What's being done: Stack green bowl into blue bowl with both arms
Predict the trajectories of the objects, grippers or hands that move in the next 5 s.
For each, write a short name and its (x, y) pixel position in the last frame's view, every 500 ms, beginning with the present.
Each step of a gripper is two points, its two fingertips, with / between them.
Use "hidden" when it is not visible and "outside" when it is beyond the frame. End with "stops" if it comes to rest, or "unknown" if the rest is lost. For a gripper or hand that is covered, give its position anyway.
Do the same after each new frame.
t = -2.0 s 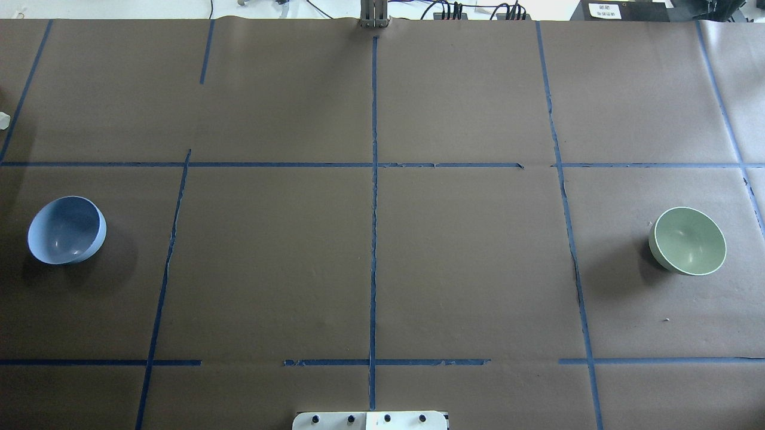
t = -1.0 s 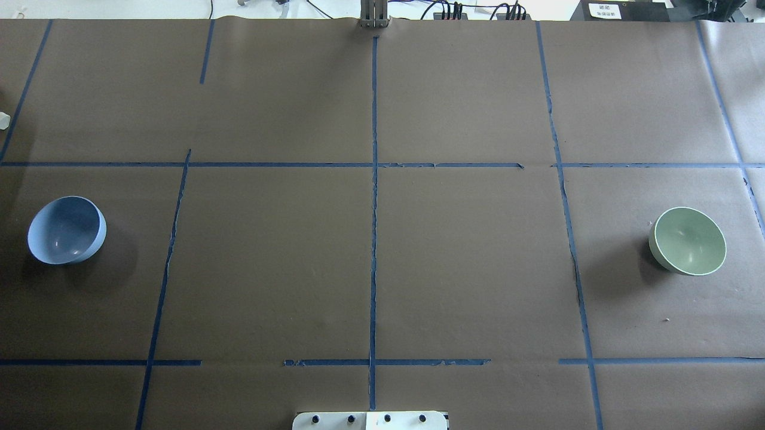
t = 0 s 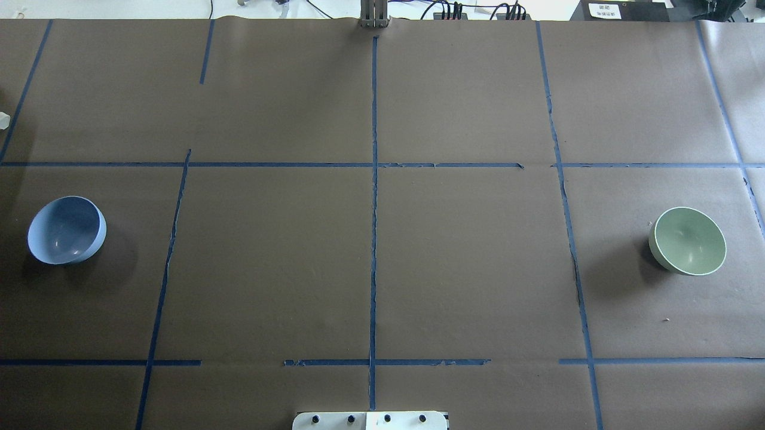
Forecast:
blue bowl: (67, 229) (67, 229) (67, 229) (72, 226) (101, 209) (200, 193) (320, 214) (369, 230) stops
robot's left gripper: outside outside (3, 231)/(43, 228) (28, 237)/(57, 236) (76, 214)/(78, 214) (207, 207)/(209, 206) (317, 237)/(319, 236) (338, 239)/(340, 239) (341, 238)/(345, 238) (308, 215)/(348, 206) (226, 194)/(271, 180)

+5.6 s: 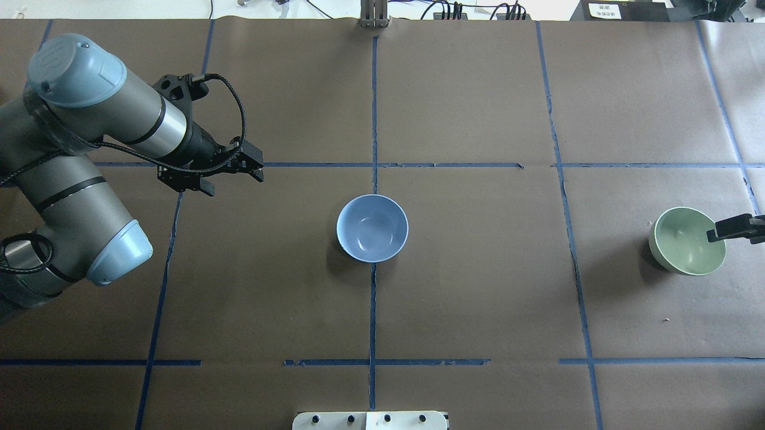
green bowl: (687, 241) (687, 241) (673, 239) (557, 210) (455, 204) (373, 205) (370, 209) (368, 213) (368, 217) (369, 221) (371, 225)
robot's left gripper: (216, 192)/(260, 179) (217, 192)/(262, 179) (217, 190)/(262, 177) (211, 186)/(257, 171) (175, 200)/(222, 186) (172, 203)/(219, 188) (172, 204)/(219, 189) (173, 205)/(220, 190) (174, 204)/(221, 189) (153, 204)/(200, 192) (15, 205)/(63, 210)
robot's right gripper: (731, 235)/outside (720, 245)/(752, 245) (716, 245)/(720, 245) (592, 213)/(595, 213) (432, 216)/(434, 217) (400, 224)/(402, 225) (397, 227)/(400, 228) (401, 227)/(403, 228) (397, 223)/(412, 229) (454, 190)/(496, 211) (633, 169)/(678, 177)

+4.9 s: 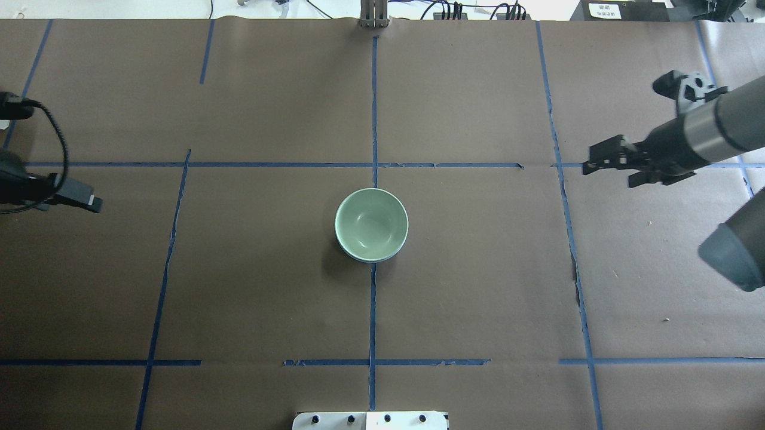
robot's left gripper: (51, 206)/(99, 207) outside outside outside outside outside outside outside outside outside outside
robot's right gripper: (590, 168)/(634, 180) outside outside outside outside outside stops

